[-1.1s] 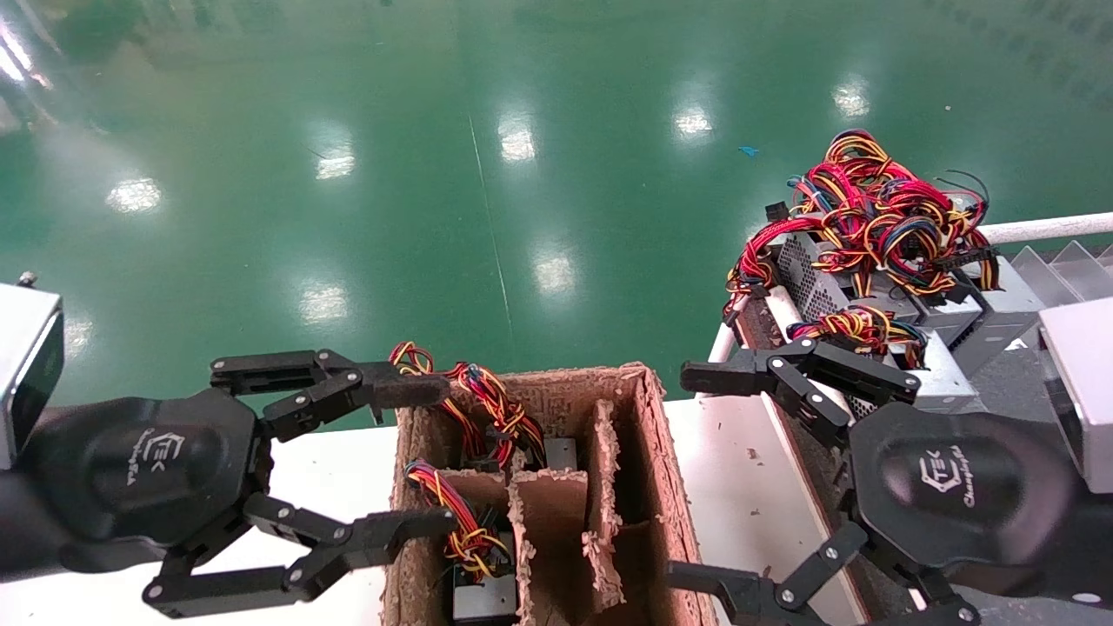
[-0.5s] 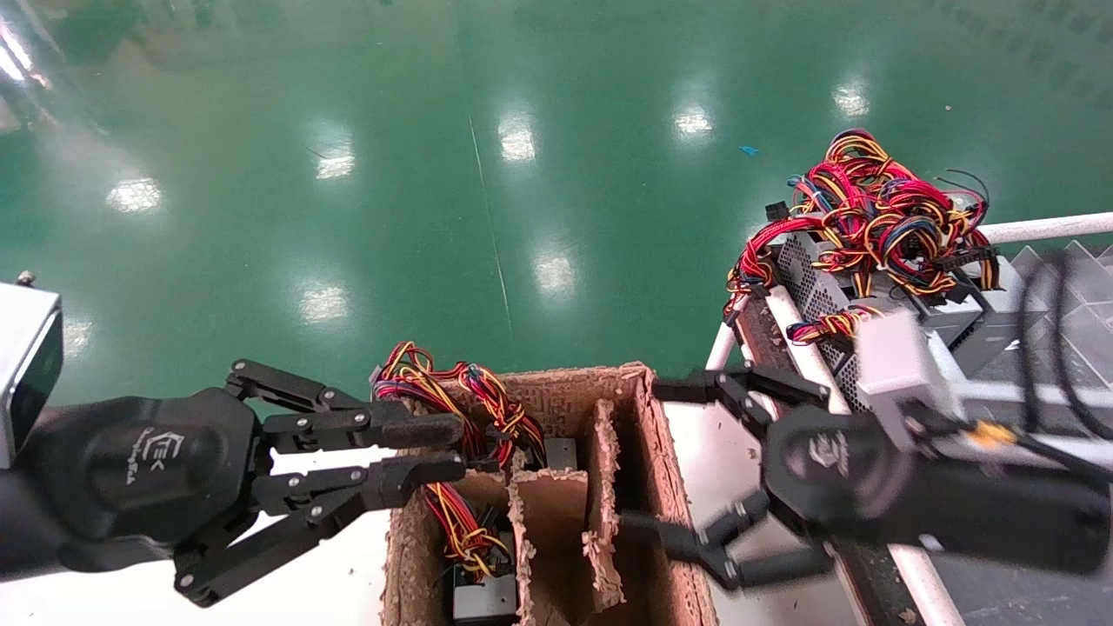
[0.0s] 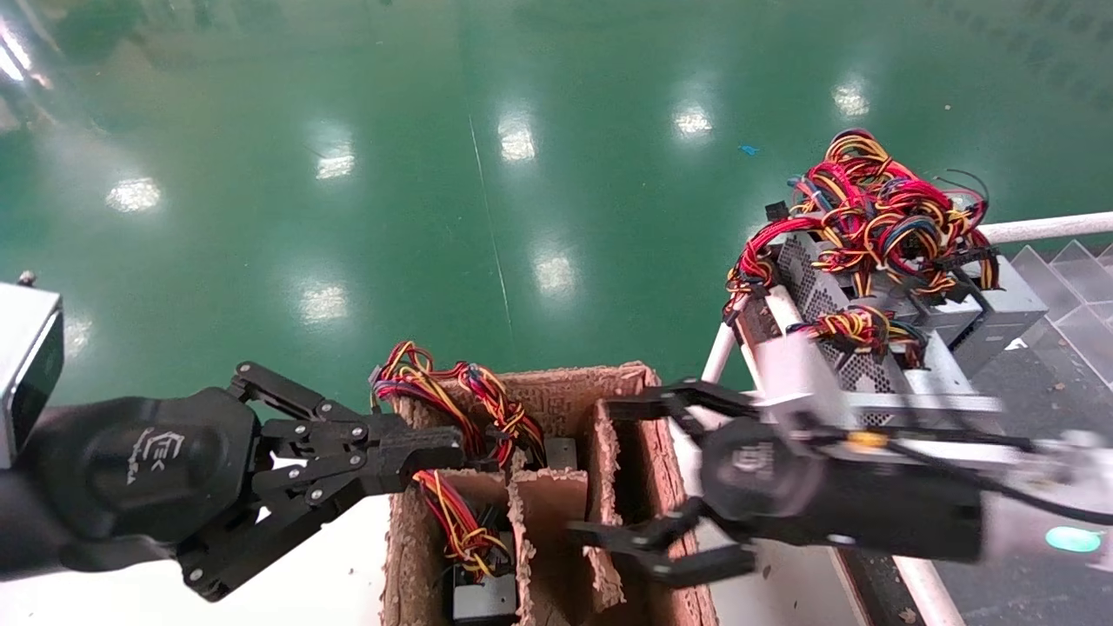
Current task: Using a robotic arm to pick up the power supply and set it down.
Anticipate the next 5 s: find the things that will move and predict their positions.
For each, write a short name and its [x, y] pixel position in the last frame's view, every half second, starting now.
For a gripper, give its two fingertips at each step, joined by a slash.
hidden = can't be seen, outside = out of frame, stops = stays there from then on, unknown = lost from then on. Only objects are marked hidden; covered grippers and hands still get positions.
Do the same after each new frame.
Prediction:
grey power supply with coloured cables: [476, 567] [476, 567] [476, 567] [476, 567] [476, 565] [482, 529] [496, 442] [790, 134] [1063, 201] [1071, 426] [1019, 380]
robot's left gripper: [462, 456]/[462, 444] [462, 461]/[462, 438] [455, 494]/[455, 410] [434, 541]/[437, 378] [422, 559]/[428, 367] stops
robot's right gripper: [569, 537]/[596, 436] [461, 587]/[494, 492] [422, 602]/[457, 517] [415, 577]/[443, 515] [422, 546]/[434, 519] [421, 496]/[425, 489] [500, 299]/[504, 294] outside outside outside [1088, 264]/[1093, 260]

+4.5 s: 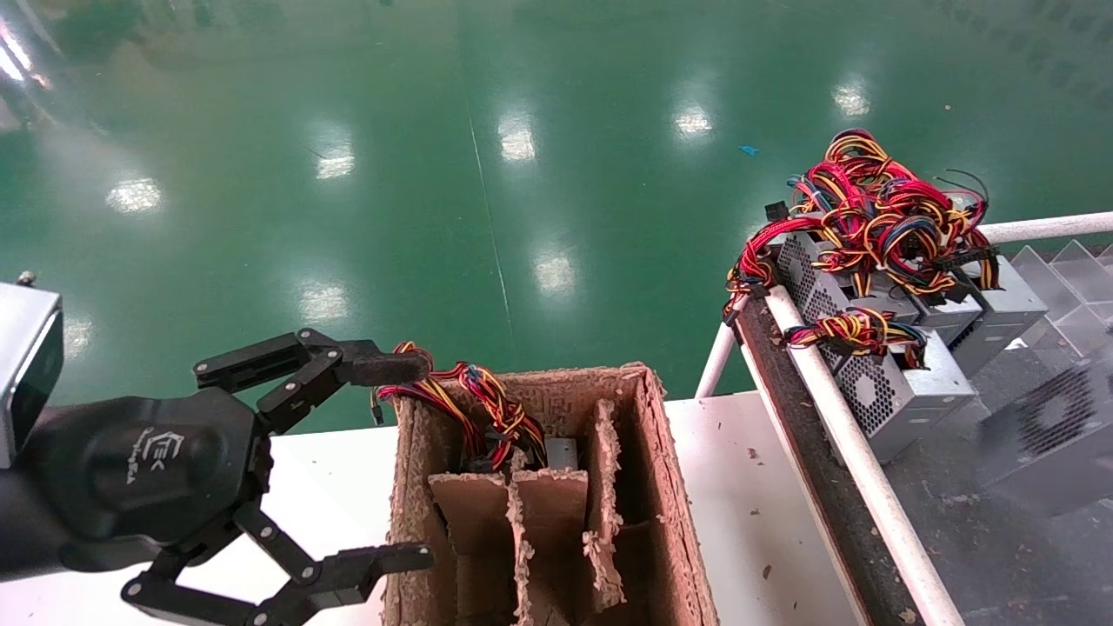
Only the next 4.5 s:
grey power supply with coloured cables: [1071, 426] [1019, 380] [977, 356] [960, 360] stops
robot's right gripper: outside [1088, 264]/[1093, 260] [1011, 239]/[1016, 236] [993, 247]/[1003, 239] [971, 241]/[1001, 213] [882, 292]/[921, 233] [801, 359]/[834, 274] [725, 456]/[746, 340] [670, 575]/[678, 415] [667, 581]/[676, 419]

